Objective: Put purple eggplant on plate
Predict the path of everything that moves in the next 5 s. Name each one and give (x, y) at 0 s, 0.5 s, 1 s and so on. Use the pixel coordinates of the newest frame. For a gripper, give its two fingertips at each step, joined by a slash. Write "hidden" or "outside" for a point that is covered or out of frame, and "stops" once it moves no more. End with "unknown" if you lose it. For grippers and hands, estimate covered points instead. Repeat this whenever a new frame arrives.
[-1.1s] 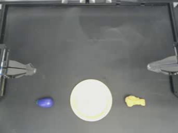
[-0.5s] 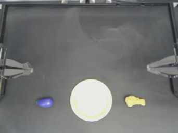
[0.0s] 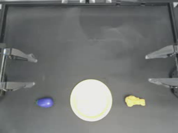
purple eggplant: (45, 102) (45, 102) (45, 102) (45, 102) (45, 102) (45, 102) (46, 102) (48, 101) (60, 90) (80, 94) (90, 103)
robot's left gripper: (35, 60)/(31, 85) (39, 68)/(36, 90) (42, 81)/(39, 102) (45, 90)/(43, 111) (50, 94)/(48, 114) (52, 98)/(50, 118) (51, 99)/(50, 117) (53, 100)/(53, 115) (65, 88)/(64, 104) (86, 92)/(83, 107) (96, 97)/(92, 112)

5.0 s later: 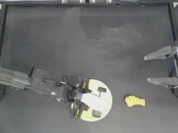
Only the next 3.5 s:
purple eggplant: (90, 103) (94, 101) (94, 102) stops
robot's left gripper: (96, 97)/(92, 112) (98, 97)/(94, 111) (98, 96)/(93, 114) (97, 93)/(93, 111) (95, 83)/(91, 102) (88, 78)/(84, 98) (82, 73)/(78, 95) (73, 70)/(69, 93)

